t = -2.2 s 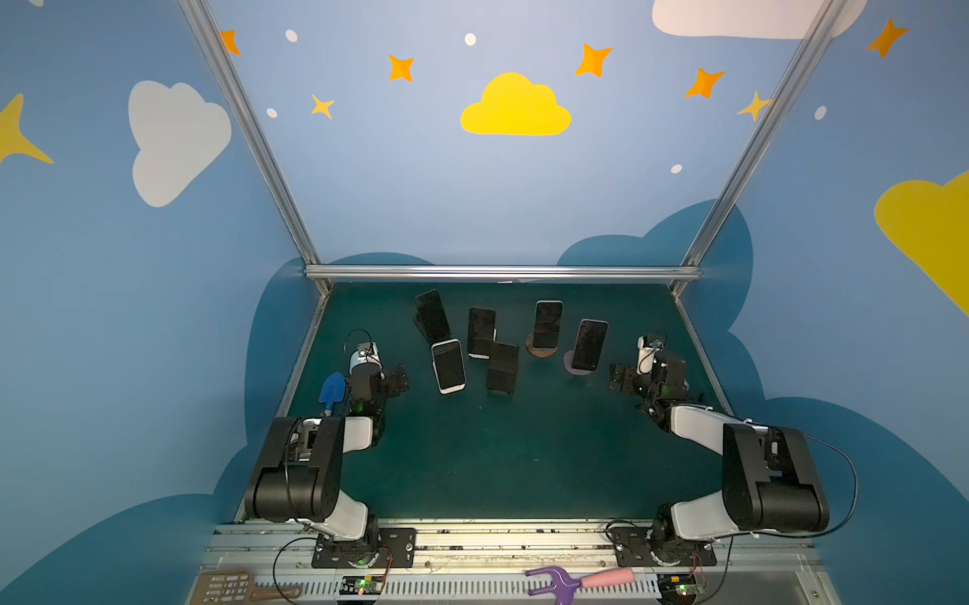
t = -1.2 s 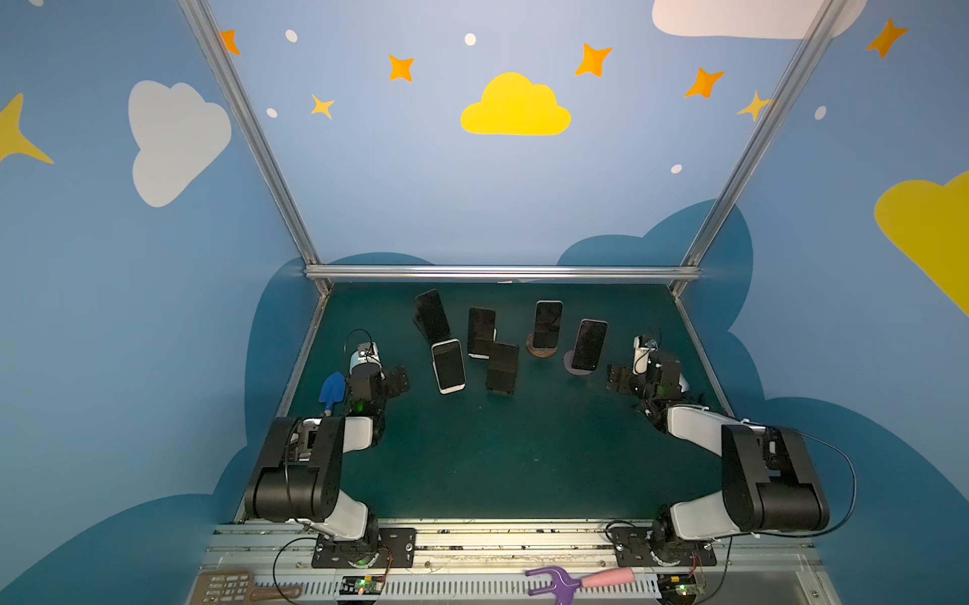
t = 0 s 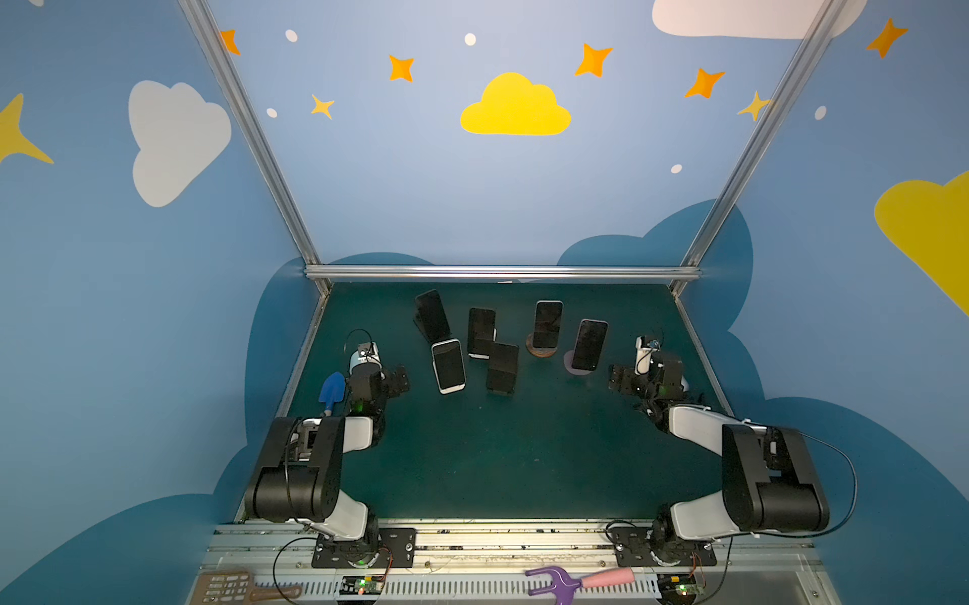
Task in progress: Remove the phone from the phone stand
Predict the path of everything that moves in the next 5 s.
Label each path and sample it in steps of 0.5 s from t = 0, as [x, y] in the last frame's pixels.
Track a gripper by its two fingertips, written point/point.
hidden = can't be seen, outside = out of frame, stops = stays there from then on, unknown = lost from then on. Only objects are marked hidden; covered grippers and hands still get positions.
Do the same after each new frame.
left gripper: [404, 368]/[403, 392] [404, 368]/[403, 392] [402, 360]/[402, 386] [387, 333]/[393, 365] [370, 356]/[375, 381] [408, 378]/[392, 417] [409, 383]/[389, 424] [409, 379]/[391, 421] [409, 374]/[392, 418] stops
right gripper: [610, 365]/[609, 389] [613, 365]/[610, 389] [619, 360]/[615, 384] [642, 340]/[634, 363] [658, 322]/[646, 342] [618, 315]/[608, 343] [570, 340]/[568, 369] [576, 332]/[571, 361] [582, 323]/[574, 353] stops

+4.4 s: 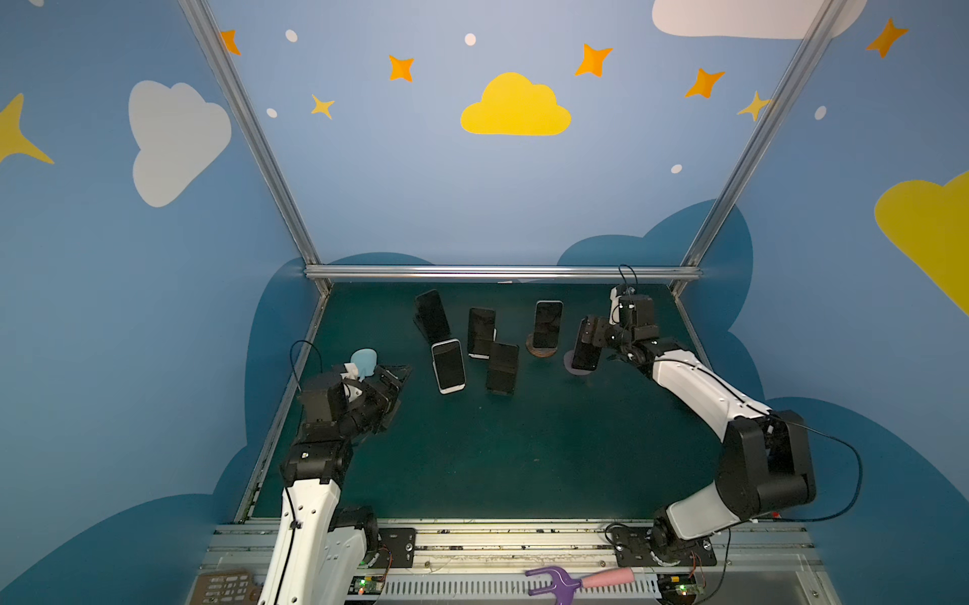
left gripper: [409, 371]/[394, 416] [412, 370]/[396, 414] [414, 370]/[399, 413] [415, 370]/[400, 414] [415, 369]/[399, 414] [414, 368]/[398, 411] [413, 367]/[398, 411] [414, 366]/[399, 409] [416, 365]/[402, 405] [425, 366]/[411, 404] [436, 370]/[422, 406]

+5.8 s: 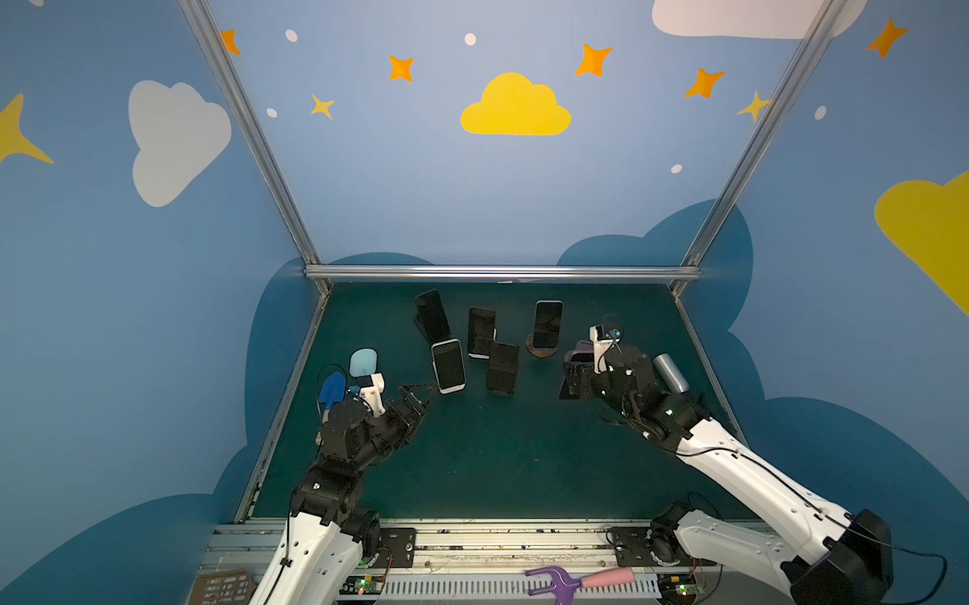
black smartphone: [575, 375] [545, 413] [515, 423] [500, 433] [485, 443] [480, 447] [479, 453] [477, 456] stops
left gripper: [434, 389]/[418, 425] [431, 402]/[416, 439] [428, 410]/[413, 449] stops
right gripper: [568, 361]/[563, 389] [536, 402]/[535, 428] [501, 411]/[503, 439] [484, 418]/[486, 445] [467, 425]/[470, 451] [462, 427]/[465, 451] [458, 427]/[461, 451] [455, 429]/[458, 453] [449, 431]/[452, 457] stops

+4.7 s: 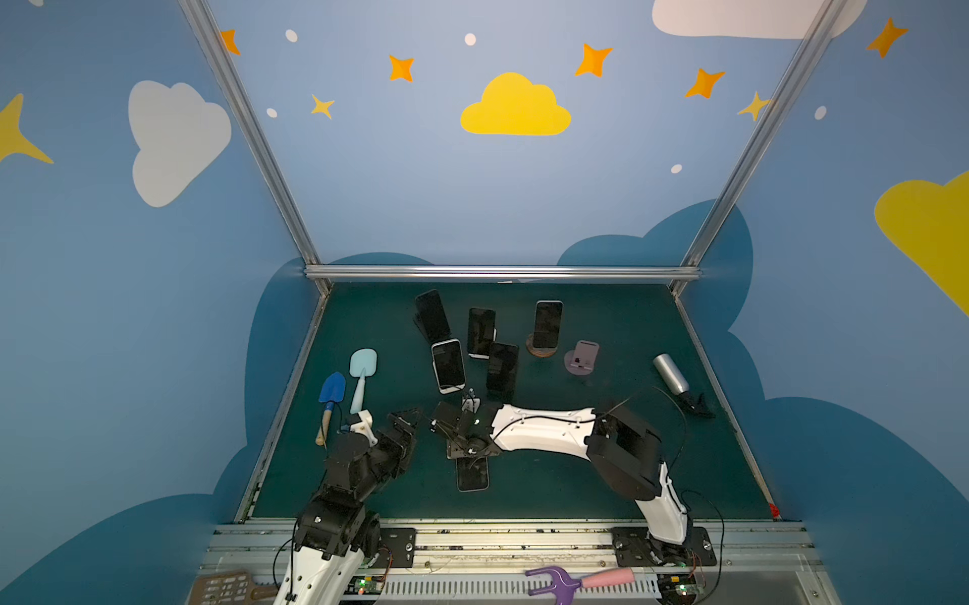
right gripper: [447, 431]/[450, 458] [447, 431]/[450, 458] [447, 431]/[450, 458] [447, 431]/[450, 457] [446, 430]/[449, 456] [446, 429]/[450, 456] [447, 427]/[453, 456] [494, 408]/[496, 439] [508, 414]/[510, 445] [521, 405]/[521, 436] [559, 371]/[555, 402]

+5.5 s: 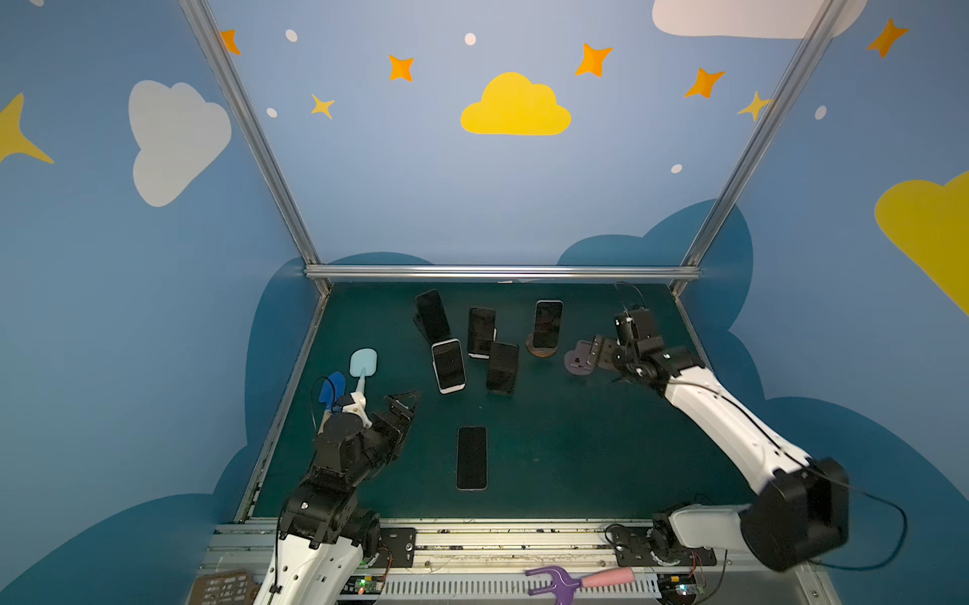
left gripper: [418, 395]/[403, 440] [418, 391]/[403, 436] [419, 390]/[404, 434] [419, 389]/[404, 433] [416, 388]/[402, 433] [416, 389]/[401, 435] [416, 392]/[401, 437] [417, 393]/[402, 439] [418, 399]/[402, 446] [417, 404]/[398, 453] [415, 410]/[397, 460]
right gripper: [597, 337]/[589, 368] [582, 315]/[575, 342] [579, 330]/[572, 356] [578, 324]/[574, 344] [579, 316]/[576, 337] [600, 311]/[594, 332] [621, 304]/[610, 324] [609, 311]/[601, 331] [598, 342]/[590, 365] [582, 354]/[577, 379] [574, 353]/[569, 379]

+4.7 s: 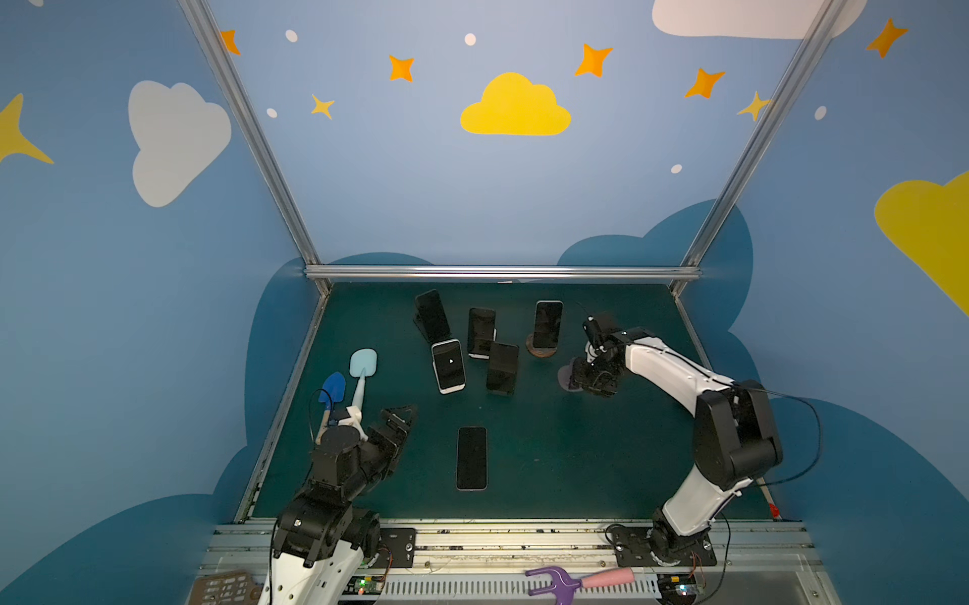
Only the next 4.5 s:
purple phone stand: [575, 375] [575, 373] [575, 372] [579, 370] [586, 352] [588, 337] stops
right gripper: [575, 360]/[571, 386] [569, 345]/[566, 371] [568, 340]/[565, 364] [574, 339]/[571, 361] [584, 323]/[580, 341] [585, 309]/[581, 326] [590, 292]/[585, 314] [536, 353]/[536, 383] [481, 364]/[484, 393] [478, 336]/[483, 363]

